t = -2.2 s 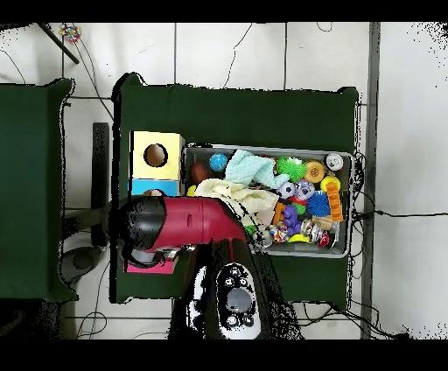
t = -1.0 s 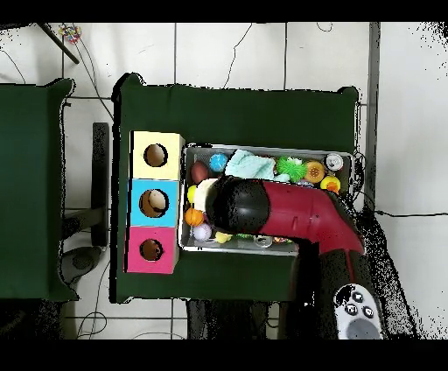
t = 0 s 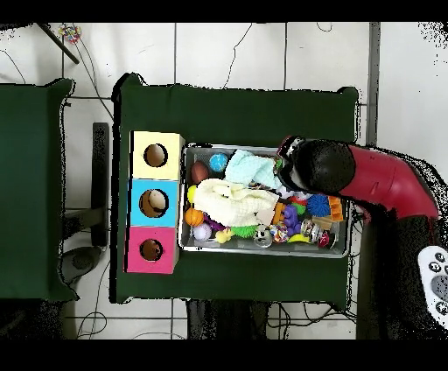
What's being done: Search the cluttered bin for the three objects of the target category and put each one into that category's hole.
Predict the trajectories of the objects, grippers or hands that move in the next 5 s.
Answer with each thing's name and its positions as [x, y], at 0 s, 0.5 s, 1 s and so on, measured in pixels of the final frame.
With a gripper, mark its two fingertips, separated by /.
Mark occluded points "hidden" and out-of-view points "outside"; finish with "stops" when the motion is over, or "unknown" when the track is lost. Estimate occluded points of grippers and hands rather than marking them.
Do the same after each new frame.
light blue cloth: [253, 169] [253, 169] [253, 169] [253, 169] [253, 169] [253, 169] [252, 170] [249, 172] [249, 173] hidden [274, 200]
gripper: [297, 149]/[310, 157] [298, 140]/[312, 148] [277, 125]/[290, 132] [260, 135]/[273, 141] [261, 137]/[273, 144] [256, 147]/[269, 153] [246, 168]/[258, 173] [240, 180]/[252, 185] [248, 178]/[248, 178] [257, 192]/[257, 192] [280, 210]/[280, 210]

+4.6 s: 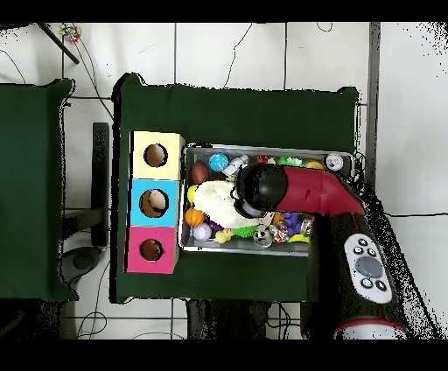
light blue cloth: hidden [274, 200] [300, 220] [302, 227] stops
gripper: [260, 196]/[260, 196] [286, 213]/[286, 213] [313, 230]/[313, 230] [302, 238]/[315, 245] [290, 232]/[302, 239] [279, 218]/[293, 224] [277, 200]/[290, 205] [275, 194]/[288, 199] [267, 173]/[279, 178] [264, 164]/[276, 168] [263, 164]/[275, 169]

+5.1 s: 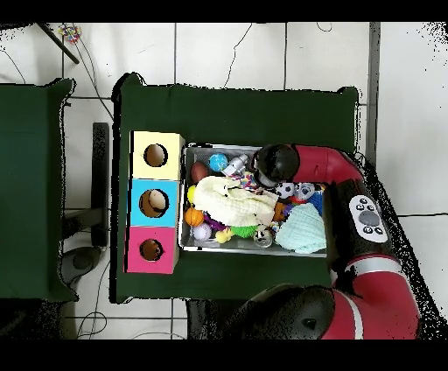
gripper: [263, 164]/[275, 169] [265, 155]/[277, 160] [263, 135]/[277, 139] [255, 135]/[268, 139] [256, 143]/[268, 147] [259, 149]/[271, 154] [258, 152]/[271, 156] [258, 152]/[271, 157] [258, 152]/[271, 156] stops

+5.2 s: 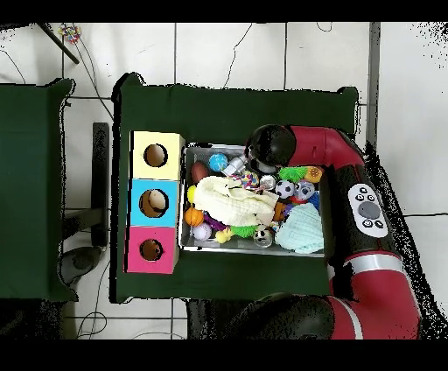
gripper: [258, 151]/[271, 153] [257, 146]/[271, 148] [259, 142]/[273, 143] [261, 136]/[274, 138] [258, 132]/[271, 133] [252, 138]/[265, 139] [250, 138]/[263, 139] [250, 138]/[263, 140] [253, 140]/[265, 141] [257, 143]/[270, 144] [259, 141]/[272, 142]

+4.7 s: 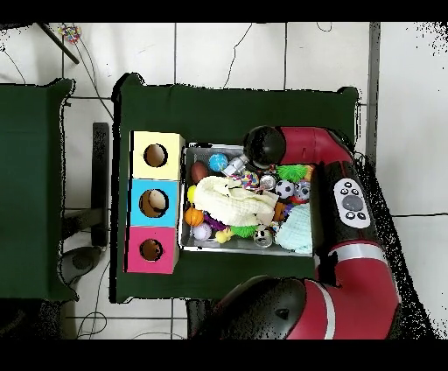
gripper: [258, 143]/[271, 144] [260, 140]/[273, 141] [264, 139]/[278, 140] [268, 133]/[282, 135] [272, 129]/[286, 131] [276, 133]/[291, 135] [283, 134]/[298, 137] [284, 132]/[298, 135] [286, 129]/[301, 132] [287, 128]/[302, 131] [284, 129]/[298, 132]

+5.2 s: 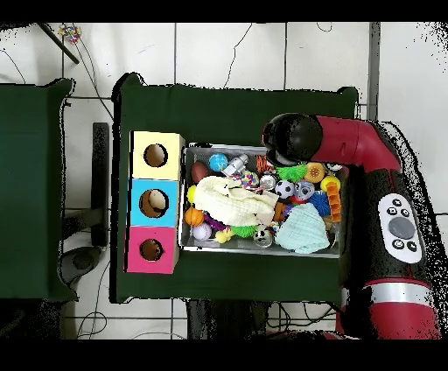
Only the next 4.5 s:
gripper: [281, 134]/[295, 137] [269, 150]/[283, 152] [257, 150]/[271, 152] [254, 144]/[267, 146] [253, 149]/[267, 150] [257, 151]/[271, 153] [266, 151]/[280, 152] [272, 146]/[286, 147] [276, 145]/[290, 147] [274, 157]/[287, 160]

